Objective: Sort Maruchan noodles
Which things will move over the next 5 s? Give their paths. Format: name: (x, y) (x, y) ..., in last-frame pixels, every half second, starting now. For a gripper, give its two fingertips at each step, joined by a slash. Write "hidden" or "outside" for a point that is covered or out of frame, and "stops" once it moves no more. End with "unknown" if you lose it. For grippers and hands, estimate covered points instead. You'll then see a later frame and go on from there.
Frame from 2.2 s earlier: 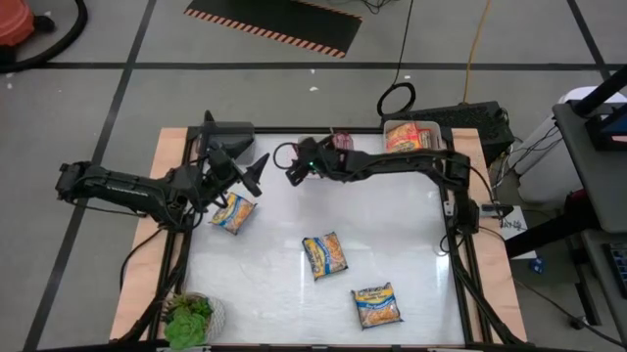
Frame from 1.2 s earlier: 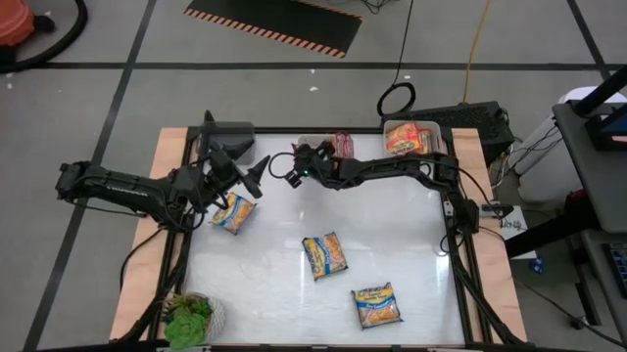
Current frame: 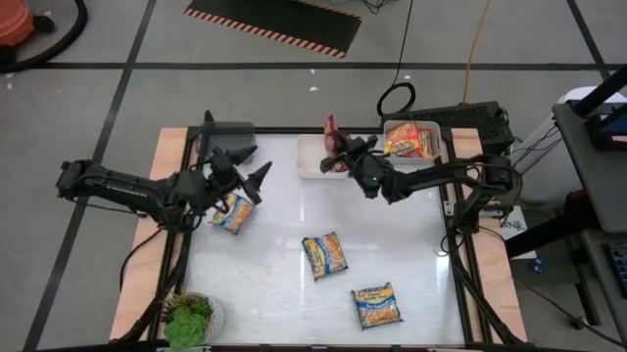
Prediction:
pink noodle packet: (330, 136) (331, 132) (328, 136) (327, 141) (327, 147) (328, 147) (328, 145) (326, 149) stops
robot's left gripper: (258, 147)/(272, 162) (298, 162)/(302, 174) (314, 178)/(315, 190) (335, 181)/(336, 189) (332, 167)/(334, 173) (323, 159)/(326, 164) (318, 153)/(321, 158) (318, 160)/(321, 164) (315, 165)/(317, 169) (300, 167)/(302, 171) (299, 165)/(301, 169)
robot's right gripper: (333, 132)/(333, 132) (334, 126)/(334, 126) (332, 128)/(332, 128) (327, 139)/(327, 139) (327, 148)/(327, 148) (333, 149)/(333, 149) (328, 150)/(328, 150) (334, 144)/(334, 144) (332, 156)/(332, 156) (327, 161)/(332, 158) (327, 148)/(336, 143)

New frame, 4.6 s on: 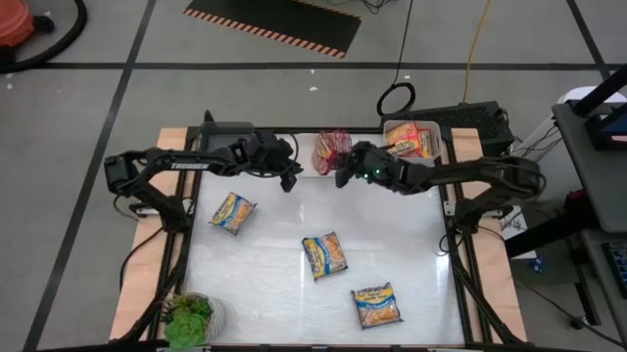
pink noodle packet: (324, 154) (324, 154) (321, 155) (317, 156) (316, 156) (316, 156) (326, 148) (325, 132) (324, 131) (322, 136) (318, 139)
robot's right gripper: (331, 158)/(336, 154) (327, 149)/(337, 144) (329, 155)/(337, 152) (320, 160)/(327, 157) (321, 156)/(328, 153) (326, 160)/(329, 158) (324, 142)/(324, 142) (325, 117)/(325, 117) (326, 131)/(326, 131) (332, 146)/(332, 146) (329, 153)/(329, 153)

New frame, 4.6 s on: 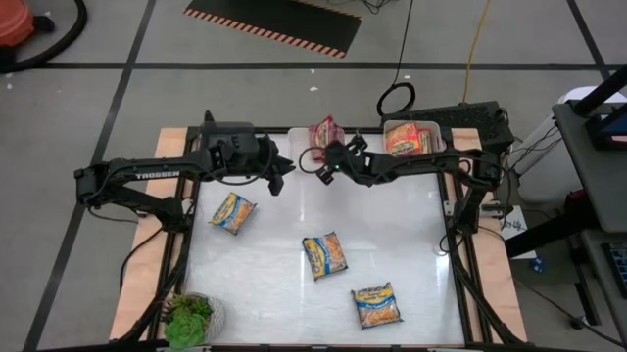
pink noodle packet: (321, 137) (318, 139) (314, 142) stops
robot's left gripper: (293, 163)/(295, 168) (293, 163)/(295, 168) (293, 163)/(295, 168) (291, 168)/(293, 173) (296, 191)/(297, 196) (295, 200)/(297, 205) (294, 222)/(295, 228) (300, 235)/(302, 240) (295, 238)/(302, 247) (300, 238)/(304, 250) (303, 234)/(305, 247)
robot's right gripper: (331, 149)/(331, 149) (328, 154)/(329, 154) (325, 159)/(328, 157) (335, 184)/(338, 180) (353, 228)/(354, 224) (351, 237)/(351, 233) (351, 245)/(352, 240) (344, 251)/(344, 246) (344, 254)/(344, 249) (348, 261)/(348, 256) (353, 266)/(353, 261)

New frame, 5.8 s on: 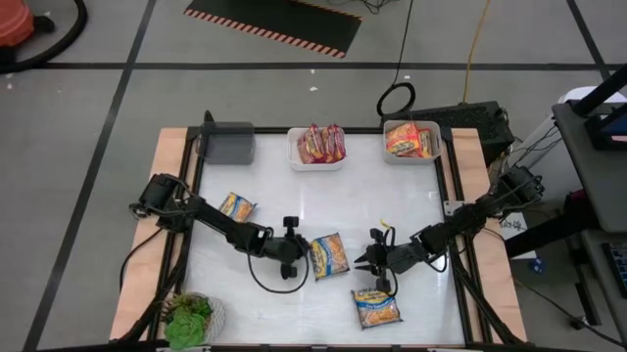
blue noodle packet: (328, 256) (324, 254) (316, 255) (310, 242) (309, 233) (311, 245) (306, 249) (310, 241) stops
robot's left gripper: (307, 244)/(307, 246) (307, 240)/(307, 240) (305, 240)/(305, 240) (302, 230)/(302, 230) (300, 221)/(300, 221) (304, 233)/(304, 233) (302, 235)/(302, 235) (304, 227)/(304, 227) stops
robot's right gripper: (355, 268)/(355, 263) (353, 254)/(354, 250) (347, 263)/(348, 255) (348, 256)/(348, 245) (347, 241)/(348, 229) (332, 242)/(334, 229) (329, 241)/(331, 228) (330, 250)/(333, 231) (319, 251)/(324, 232) (325, 244)/(329, 224) (327, 248)/(329, 228)

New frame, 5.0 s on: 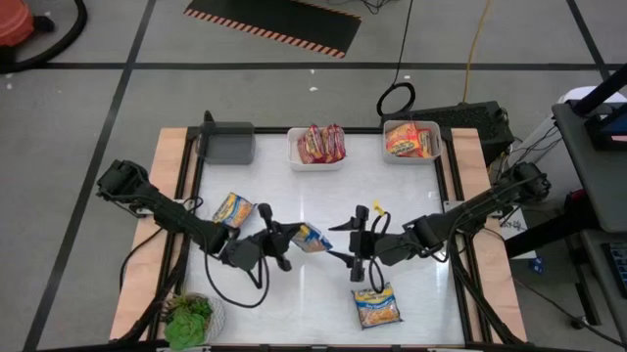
blue noodle packet: (311, 238) (312, 232) (315, 228) (316, 226) (317, 225) (317, 225) (317, 226) (317, 226) (317, 225) stops
robot's left gripper: (304, 224)/(304, 224) (305, 216)/(305, 216) (308, 212)/(308, 212) (308, 212)/(308, 212) (309, 216)/(309, 216) (309, 216)/(309, 216) (309, 217)/(309, 218) (309, 218)/(309, 218) (309, 218)/(309, 218) (305, 212)/(310, 223) (293, 221)/(298, 235)
robot's right gripper: (327, 248)/(329, 228) (327, 240)/(331, 221) (323, 235)/(327, 218) (318, 234)/(321, 220) (319, 227)/(321, 219) stops

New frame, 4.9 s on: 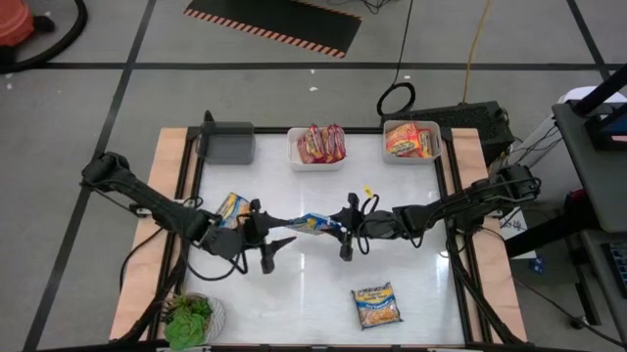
blue noodle packet: (312, 224) (311, 230) (310, 235) (311, 235) (314, 232) (315, 229) (310, 210) (305, 186) (262, 135) (228, 121) (221, 125)
robot's left gripper: (293, 222)/(297, 237) (298, 227)/(301, 241) (300, 231)/(303, 250) (299, 224)/(304, 249) (304, 225)/(306, 239) (305, 225)/(306, 233) (308, 221)/(310, 230) (295, 187)/(299, 195) (255, 132)/(262, 137) (219, 125)/(228, 127) (208, 122)/(216, 125)
robot's right gripper: (320, 227)/(321, 220) (318, 235)/(318, 228) (318, 237)/(318, 230) (318, 237)/(318, 230) (318, 238)/(318, 230) (318, 235)/(319, 226) (337, 226)/(339, 213) (367, 220)/(368, 202) (380, 217)/(381, 200) stops

